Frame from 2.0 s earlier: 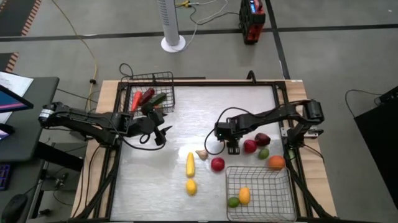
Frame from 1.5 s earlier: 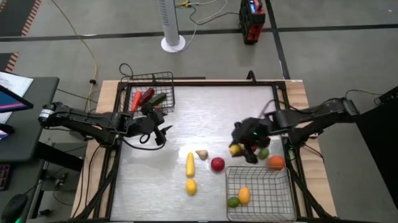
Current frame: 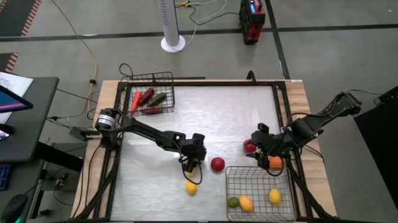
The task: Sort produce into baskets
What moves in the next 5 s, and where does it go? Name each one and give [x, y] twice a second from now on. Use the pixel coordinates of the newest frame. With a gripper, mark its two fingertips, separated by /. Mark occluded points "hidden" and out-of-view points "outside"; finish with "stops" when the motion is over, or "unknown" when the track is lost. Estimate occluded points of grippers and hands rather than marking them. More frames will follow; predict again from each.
yellow corn cob: [190, 164] [189, 164] [189, 164] [189, 164] [189, 164] [189, 164] [189, 164] [189, 164] [190, 164] [191, 164] [179, 140]
robot's left gripper: [205, 151]/[202, 162] [203, 149]/[201, 156] [201, 135]/[200, 141] [168, 86]/[171, 91] [159, 80]/[167, 90] [183, 130]/[184, 141] [187, 149]/[190, 158] [193, 154]/[186, 163] [196, 160]/[187, 166] [194, 162]/[185, 167] [188, 154]/[185, 157]
robot's right gripper: [246, 156]/[247, 143] [246, 155]/[247, 143] [244, 156]/[245, 144] [239, 151]/[241, 139] [237, 147]/[239, 135] [234, 146]/[235, 133] [227, 134]/[231, 122] [224, 132]/[227, 120] [223, 137]/[226, 125] stops

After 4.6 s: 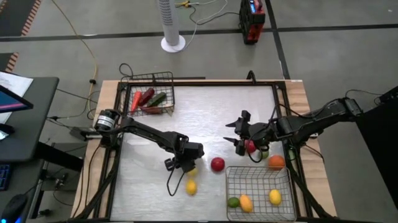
yellow corn cob: [191, 164] [176, 134] [161, 103] [158, 97] [160, 102] stops
yellow lemon: [191, 186] [191, 186] [191, 186] [191, 186] [191, 186] [191, 186] [191, 187] [193, 186] [201, 184] [217, 185] [233, 186]
robot's left gripper: [193, 162]/[185, 166] [188, 148]/[184, 152] [163, 98]/[164, 103] [154, 86]/[158, 97] [180, 129]/[179, 142] [193, 168]/[185, 180] [198, 183]/[188, 193] [197, 182]/[190, 189] [208, 173]/[203, 180] [236, 173]/[232, 182] [240, 173]/[233, 187]
robot's right gripper: [224, 138]/[226, 125] [224, 136]/[227, 124] [222, 133]/[225, 120] [221, 131]/[224, 118] [222, 132]/[224, 119] [222, 132]/[224, 119] [222, 132]/[224, 119] [222, 132]/[224, 119] [230, 130]/[232, 117] [233, 129]/[236, 116] [236, 131]/[237, 117]

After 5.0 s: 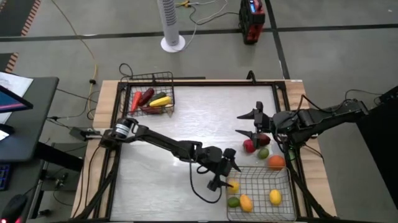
red pomegranate: hidden hidden hidden [218, 164] [223, 154] [225, 150] [226, 152] [235, 163] [241, 176] [245, 185] [244, 181]
robot's left gripper: [240, 173]/[233, 187] [222, 163]/[218, 176] [212, 157]/[211, 170] [210, 157]/[212, 171] [214, 145]/[218, 158] [216, 137]/[220, 150] [219, 133]/[222, 147] [232, 154]/[230, 170] [230, 161]/[226, 176] [223, 147]/[221, 163] [200, 139]/[201, 156]
robot's right gripper: [236, 131]/[237, 117] [236, 132]/[238, 119] [230, 142]/[231, 130] [224, 153]/[223, 142] [228, 152]/[226, 140] [227, 149]/[226, 138] [228, 153]/[226, 141] [238, 166]/[236, 153] [248, 168]/[247, 155] [251, 149]/[253, 137] [250, 151]/[249, 139]

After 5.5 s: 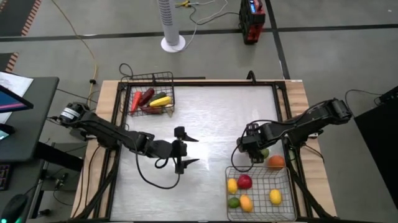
red pomegranate: hidden hidden hidden hidden [254, 174] [264, 189] [257, 196] stops
dark red apple: hidden hidden hidden [262, 139] hidden hidden [267, 140] [267, 140] [266, 139] [249, 139] [259, 170]
robot's right gripper: [250, 152]/[249, 138] [252, 153]/[249, 139] [252, 152]/[250, 140] [245, 156]/[244, 143] [250, 180]/[251, 165] [260, 157]/[265, 141] [263, 143]/[270, 131] [266, 146]/[274, 135] [265, 146]/[270, 136] [250, 146]/[253, 135] [261, 178]/[261, 164]

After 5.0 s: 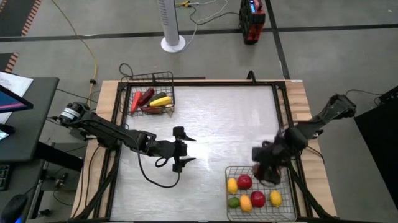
dark red apple: [259, 170] [262, 181] [269, 184] stops
green avocado: hidden [264, 154] hidden hidden [264, 154] [264, 154] [264, 154] [264, 154] [264, 154] [258, 156] [252, 158]
robot's right gripper: [261, 178]/[261, 164] [262, 185]/[266, 169] [262, 177]/[265, 161] [258, 152]/[263, 136] [251, 140]/[258, 125] [256, 146]/[264, 133] [258, 153]/[268, 142] [258, 157]/[268, 146] [260, 159]/[269, 146] [263, 157]/[269, 148] [253, 151]/[259, 141]

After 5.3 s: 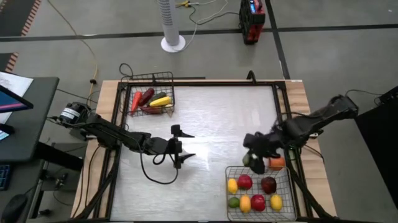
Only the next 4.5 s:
green avocado: [248, 160] [254, 173] [257, 181] stops
robot's right gripper: [245, 165]/[247, 154] [258, 184]/[263, 171] [272, 157]/[284, 146] [276, 157]/[287, 146] [281, 163]/[289, 151] [267, 158]/[274, 145] [265, 154]/[272, 142] [283, 164]/[291, 153] [280, 165]/[288, 154] [272, 164]/[279, 153]

